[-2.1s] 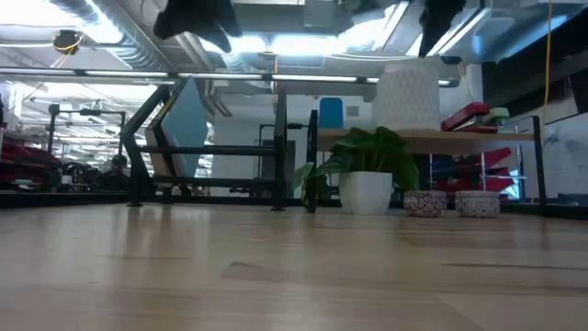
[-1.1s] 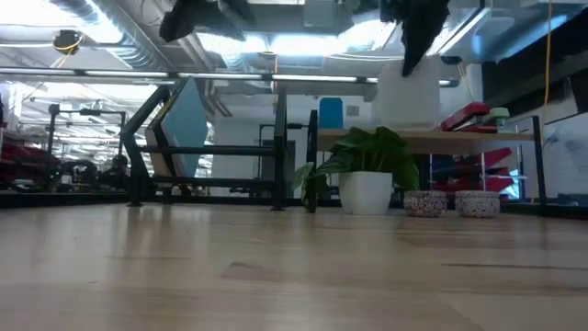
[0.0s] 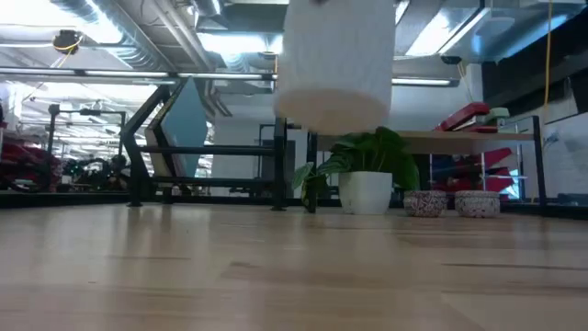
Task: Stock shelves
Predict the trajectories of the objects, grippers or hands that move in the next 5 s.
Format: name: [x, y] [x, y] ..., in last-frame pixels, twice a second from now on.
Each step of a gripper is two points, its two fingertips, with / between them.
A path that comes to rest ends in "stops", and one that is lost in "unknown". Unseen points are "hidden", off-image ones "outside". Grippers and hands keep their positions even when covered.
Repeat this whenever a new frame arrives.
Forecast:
white textured vase: [336, 57] [309, 132] [281, 154] stops
red stapler: [467, 119] [467, 119] [467, 119] [467, 119] [467, 119] [467, 119] [467, 119] [467, 119] [467, 119] [457, 100] [485, 60]
right gripper: [318, 3]/[324, 1] [284, 91]/[293, 88] [242, 118]/[254, 114] [270, 28]/[296, 26] outside [438, 77]/[473, 74] [442, 95]/[473, 93] [445, 120]/[469, 119] [447, 130]/[467, 126] [446, 104]/[467, 100] [465, 56]/[498, 48]

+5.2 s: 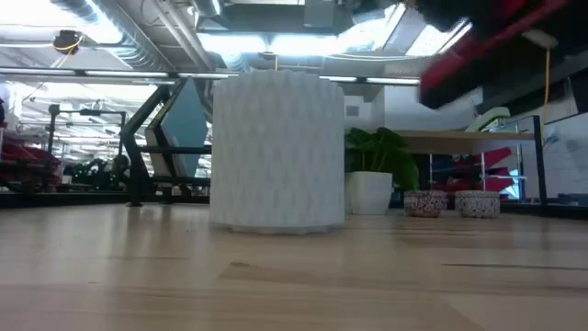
right gripper: [473, 37]/[510, 28] outside outside outside outside outside outside [466, 82]/[506, 81] [467, 88]/[506, 87] [468, 99]/[505, 98] [469, 116]/[500, 115]

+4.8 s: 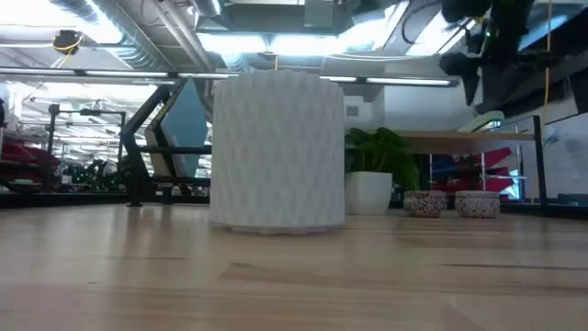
light green stapler: [483, 123] [479, 123] [469, 120] [461, 66] [549, 72] hidden hidden hidden hidden hidden hidden
right gripper: [469, 106]/[504, 105] [469, 131]/[492, 130] [471, 119]/[488, 116] [465, 57]/[484, 55] [554, 51]/[583, 49] outside outside outside outside [432, 106]/[478, 103] [493, 183]/[531, 187]

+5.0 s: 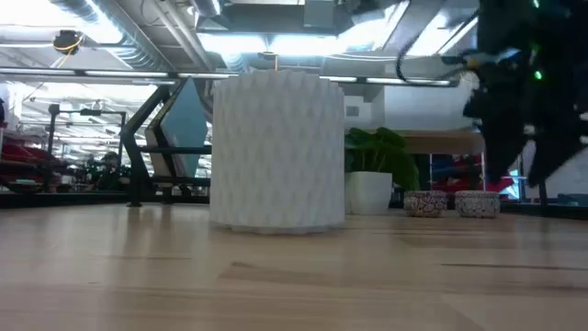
white speckled pot: [478, 204] [478, 204] [478, 204] [470, 204] [460, 204] [458, 204] [457, 204] [455, 204] stops
right gripper: [493, 183]/[531, 187] [485, 201]/[528, 202] [469, 201]/[506, 201] [474, 207]/[495, 205] [472, 188]/[481, 187] [454, 183]/[483, 186] [444, 188]/[475, 191] [437, 194]/[467, 194] [433, 195]/[467, 195] [430, 196]/[467, 196] [427, 197]/[467, 197]

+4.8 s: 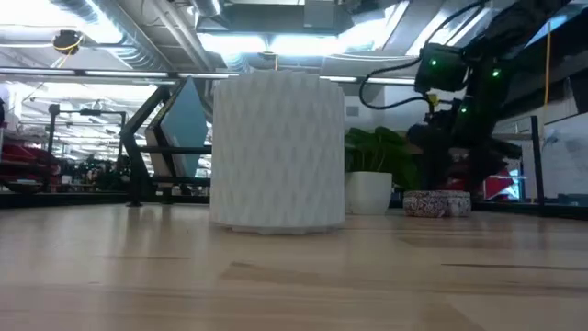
white speckled pot: [451, 204] [453, 204] [455, 204] [455, 204] [455, 204] [455, 204] [456, 204] [460, 204] [467, 189] [473, 164] [500, 152]
right gripper: [428, 197]/[468, 197] [435, 193]/[469, 194] [454, 190]/[485, 190] [462, 187]/[490, 191] [460, 194]/[488, 198] [454, 202]/[485, 203] [448, 202]/[482, 205] [448, 203]/[483, 207] [452, 190]/[489, 194] [456, 165]/[496, 170] [483, 153]/[520, 159]

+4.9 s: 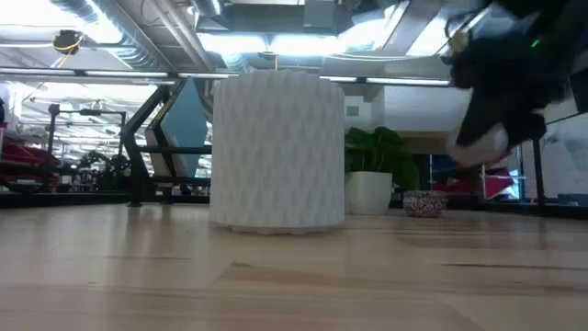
white speckled pot: [478, 144] [586, 182] hidden hidden hidden hidden hidden hidden hidden hidden hidden
pink speckled pot: [425, 204] [425, 204] [425, 204] [425, 204] [425, 204] [425, 204] [425, 204] [426, 204] [477, 188] [561, 162] hidden
right gripper: [459, 145]/[503, 152] [577, 184]/[586, 188] outside outside outside outside [412, 217]/[447, 216] [404, 214]/[445, 210] [451, 190]/[496, 193] [533, 152]/[579, 169] outside

